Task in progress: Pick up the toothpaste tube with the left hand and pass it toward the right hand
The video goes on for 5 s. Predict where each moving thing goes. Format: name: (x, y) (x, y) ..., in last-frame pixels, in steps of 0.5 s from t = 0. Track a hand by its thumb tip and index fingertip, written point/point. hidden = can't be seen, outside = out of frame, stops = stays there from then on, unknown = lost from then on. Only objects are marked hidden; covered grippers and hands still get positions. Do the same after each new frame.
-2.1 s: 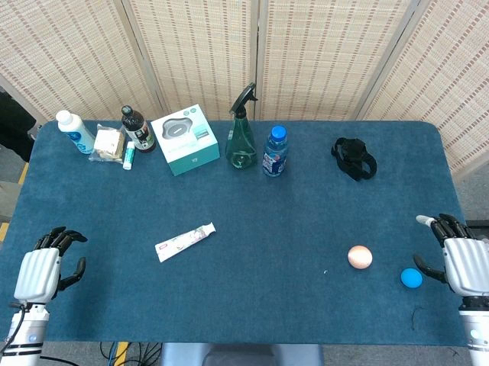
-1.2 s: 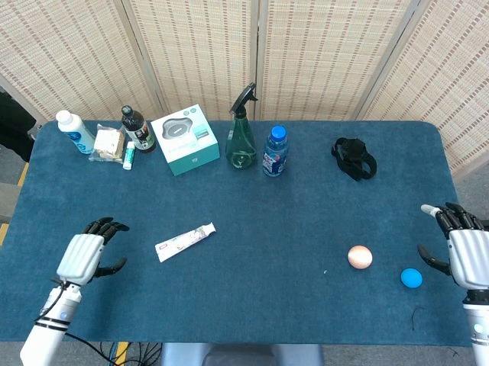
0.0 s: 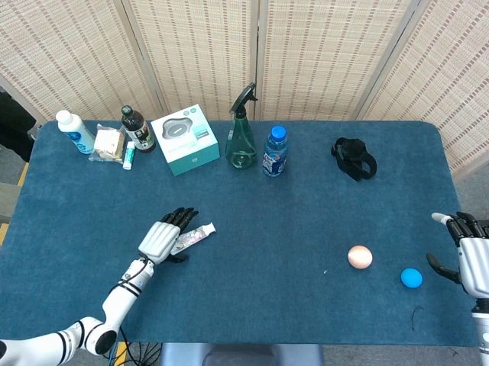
white toothpaste tube: (184, 242) (185, 237) (184, 234) (183, 233) (184, 233) (182, 232) (182, 232) (184, 232) (188, 229) (201, 232) (218, 236)
left robot hand: (188, 257)/(199, 212) (181, 248)/(188, 204) (176, 244)/(181, 219) (182, 243)/(188, 225) (185, 241)/(189, 226) (182, 240)/(189, 223) (183, 239)/(190, 224) (185, 238)/(190, 226) (189, 234)/(191, 222) (200, 237)/(202, 223) (216, 241)/(219, 226)
right robot hand: (428, 254)/(432, 216) (429, 256)/(434, 217) (429, 256)/(433, 218) (434, 259)/(439, 221) (435, 260)/(441, 221) (437, 261)/(443, 222) (438, 263)/(444, 223) (436, 262)/(442, 222) (405, 251)/(404, 213) (342, 240)/(328, 210) (287, 239)/(268, 217)

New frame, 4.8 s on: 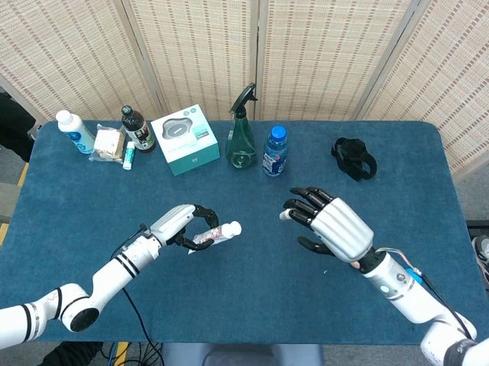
white toothpaste tube: (215, 236) (224, 236) (227, 237) (228, 239) (228, 240) (229, 238) (229, 236) (223, 226) (215, 215) (208, 226) (200, 233)
left robot hand: (212, 241)/(215, 226) (222, 240)/(225, 226) (225, 241)/(228, 227) (227, 242)/(230, 228) (228, 243)/(231, 228) (228, 240)/(230, 224) (228, 239)/(229, 223) (221, 229)/(222, 217) (214, 218)/(213, 206) (209, 229)/(209, 218) (200, 235)/(203, 226)
right robot hand: (299, 239)/(280, 217) (269, 237)/(249, 218) (256, 236)/(238, 218) (249, 234)/(233, 220) (248, 231)/(233, 218) (246, 228)/(232, 214) (248, 223)/(236, 210) (254, 220)/(245, 209) (260, 222)/(249, 207) (289, 215)/(281, 203) (317, 211)/(312, 199)

